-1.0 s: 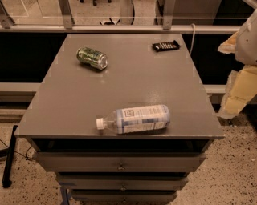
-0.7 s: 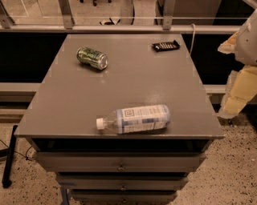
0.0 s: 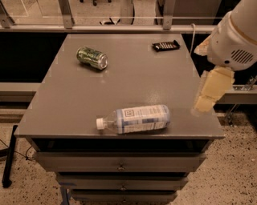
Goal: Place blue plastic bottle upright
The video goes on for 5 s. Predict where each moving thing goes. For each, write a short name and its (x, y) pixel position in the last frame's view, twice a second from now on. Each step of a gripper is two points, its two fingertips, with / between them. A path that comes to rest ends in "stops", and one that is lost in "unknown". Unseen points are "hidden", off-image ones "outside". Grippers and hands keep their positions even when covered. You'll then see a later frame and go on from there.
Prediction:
clear plastic bottle with blue label: (136, 119) (136, 119) (136, 119) (136, 119) (136, 119) (136, 119) (137, 118) (130, 104) (117, 81) (98, 73) (79, 64)
robot gripper: (196, 113)/(195, 52) (159, 124)/(159, 61) (135, 137)/(135, 74) (121, 147)/(122, 86) (121, 151)/(121, 92) (122, 139)/(122, 106) (122, 133)/(122, 109) (115, 114)/(116, 93) (99, 84)/(104, 65) (79, 72)/(86, 55) (59, 60)/(67, 45)

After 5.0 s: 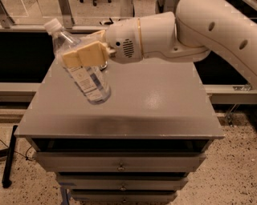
clear plastic bottle with blue label: (79, 64) (72, 65) (67, 64) (69, 67) (73, 72) (80, 80) (87, 89) (88, 93) stops
robot gripper: (59, 60)/(67, 45) (53, 59)/(62, 45) (47, 60)/(56, 45) (52, 65)/(61, 50) (57, 72)/(65, 55) (66, 81)/(74, 64) (75, 90)/(84, 74) (77, 93)/(85, 76) (78, 96)/(86, 79) (79, 94)/(87, 77) (81, 107)/(96, 70)

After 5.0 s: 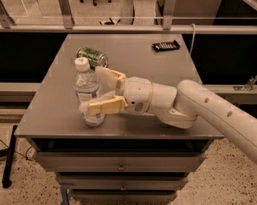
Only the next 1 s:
robot gripper: (81, 107)/(96, 70) (93, 116)/(108, 68) (114, 115)/(126, 68)

